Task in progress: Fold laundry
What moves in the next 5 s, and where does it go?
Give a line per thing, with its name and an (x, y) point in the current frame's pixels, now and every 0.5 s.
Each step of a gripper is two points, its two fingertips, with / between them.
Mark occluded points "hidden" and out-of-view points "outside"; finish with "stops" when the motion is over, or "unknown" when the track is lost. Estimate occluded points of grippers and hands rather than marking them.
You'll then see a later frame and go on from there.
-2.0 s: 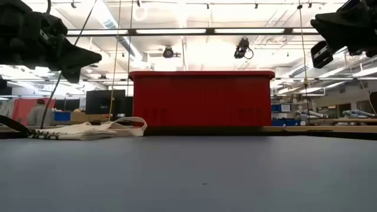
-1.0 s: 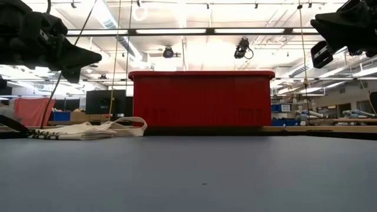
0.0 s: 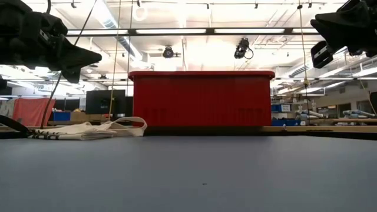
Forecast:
blue shorts: hidden hidden hidden hidden hidden hidden hidden hidden hidden (181, 53) (183, 88)
robot's left gripper: (101, 58)/(101, 57) (101, 42)/(101, 42) (112, 53)/(113, 53) (146, 42)/(146, 41) (165, 54)/(169, 49) (178, 78)/(183, 76) (182, 87)/(185, 90) (181, 96)/(183, 98) (188, 44)/(189, 44) (187, 8)/(187, 8) (207, 22)/(207, 22)
robot's right gripper: (315, 19)/(311, 24) (315, 19)/(310, 24) (300, 11)/(299, 15) (282, 36)/(281, 40) (248, 15)/(249, 18) (231, 33)/(233, 38) (232, 33)/(238, 45) (232, 34)/(237, 48) (232, 39)/(232, 40) (228, 25)/(228, 25) (235, 47)/(235, 48)

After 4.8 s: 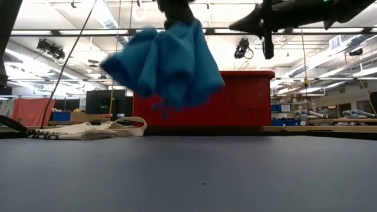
blue shorts: (167, 65) (207, 124) (197, 137) (192, 135) (196, 131) (207, 128) (215, 127) (215, 121) (216, 109) (205, 116) (194, 123)
robot's left gripper: (196, 28)/(196, 28) (178, 69)/(182, 66) (153, 81)/(158, 75) (145, 116)/(154, 102) (180, 84)/(180, 84) (153, 119)/(156, 114) (166, 115)/(177, 99) (190, 132)/(197, 120) (194, 60)/(194, 59) (156, 117)/(162, 106) (138, 116)/(146, 104)
robot's right gripper: (230, 31)/(230, 31) (242, 56)/(243, 61) (255, 75)/(260, 87) (241, 112)/(252, 129) (220, 86)/(220, 86) (283, 110)/(285, 123) (265, 77)/(280, 96) (275, 102)/(292, 116) (259, 84)/(269, 96) (249, 92)/(256, 103) (200, 107)/(204, 113)

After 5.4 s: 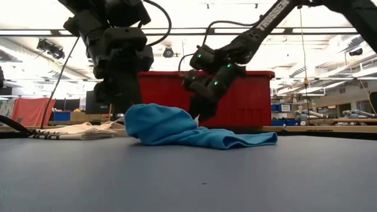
blue shorts: (186, 129) (212, 127) (239, 126) (248, 127) (253, 128) (258, 130) (256, 130) (247, 122) (221, 72) (220, 82) (216, 126)
robot's left gripper: (132, 116)/(140, 105) (138, 115)/(145, 104) (171, 95)/(177, 82) (187, 104)/(190, 91) (193, 129)/(199, 123) (202, 113)/(202, 113) (195, 115)/(195, 115) (194, 95)/(194, 94) (176, 11)/(176, 11) (169, 9)/(169, 8) (155, 120)/(157, 120)
robot's right gripper: (184, 127)/(187, 130) (206, 134)/(206, 134) (243, 92)/(244, 92) (283, 95)/(283, 95) (285, 96)/(285, 96) (291, 100)/(290, 103) (291, 101)/(287, 107) (275, 117)/(274, 118) (264, 19)/(264, 20) (277, 4)/(277, 6) (238, 110)/(245, 113)

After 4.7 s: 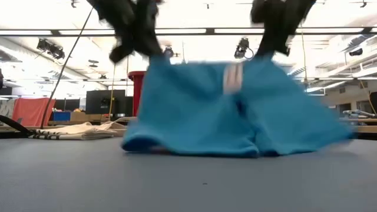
blue shorts: (229, 111) (207, 136) (179, 135) (172, 134) (178, 137) (205, 142) (232, 148) (259, 153) (259, 153) (259, 154) (258, 140)
robot's left gripper: (165, 69)/(165, 68) (148, 124)/(150, 124) (128, 129)/(130, 129) (112, 111)/(115, 111) (129, 129)/(132, 129) (118, 129)/(121, 129) (129, 108)/(124, 104) (135, 109)/(114, 117) (132, 154)/(114, 162) (115, 158)/(113, 159) (93, 103)/(93, 103)
robot's right gripper: (253, 70)/(254, 70) (232, 101)/(240, 108) (198, 107)/(206, 115) (278, 136)/(281, 136) (189, 74)/(195, 84) (203, 147)/(210, 152) (251, 69)/(256, 80) outside outside/(339, 51) (370, 193)/(318, 177) outside

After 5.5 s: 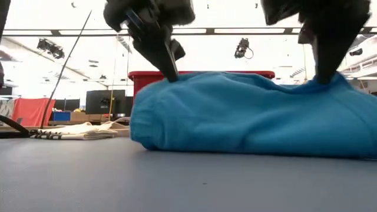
blue shorts: (256, 116) (233, 126) (250, 134) (250, 134) (242, 135) (234, 136) (226, 138) (229, 138) (238, 138) (242, 138) (214, 102)
robot's left gripper: (176, 81)/(176, 81) (180, 98)/(180, 98) (175, 109)/(178, 107) (195, 129)/(199, 125) (177, 137)/(178, 136) (173, 88)/(176, 84) (148, 127)/(162, 112) (161, 143)/(177, 129) (175, 146)/(184, 137) (179, 142)/(184, 137) (187, 64)/(188, 62)
robot's right gripper: (323, 86)/(323, 86) (289, 128)/(289, 128) (291, 120)/(295, 120) (282, 135)/(286, 135) (291, 129)/(298, 137) (232, 86)/(240, 96) (213, 95)/(226, 110) (212, 105)/(221, 118) (210, 133)/(222, 147) (208, 137)/(209, 139) (203, 70)/(204, 71)

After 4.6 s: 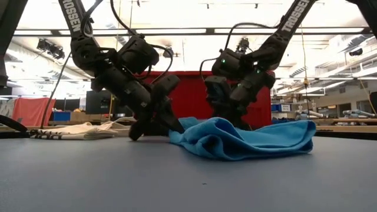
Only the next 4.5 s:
blue shorts: (243, 138) (207, 92) (204, 102) (202, 113) (202, 126) (193, 129) (191, 130) (153, 131) (90, 132) (27, 134)
robot's left gripper: (181, 136)/(184, 133) (185, 42)/(186, 40) (179, 67)/(179, 64) (176, 98)/(177, 96) (176, 125)/(177, 123) (171, 114)/(177, 105) (199, 81)/(203, 66) (164, 150)/(172, 144) (52, 147)/(58, 144) (18, 137)/(24, 134)
robot's right gripper: (208, 131)/(209, 133) (205, 52)/(206, 53) (216, 74)/(216, 75) (213, 101)/(214, 103) (222, 119)/(228, 127) (214, 99)/(224, 114) (216, 99)/(226, 112) (218, 100)/(229, 113) (222, 103)/(231, 115) (233, 100)/(240, 115)

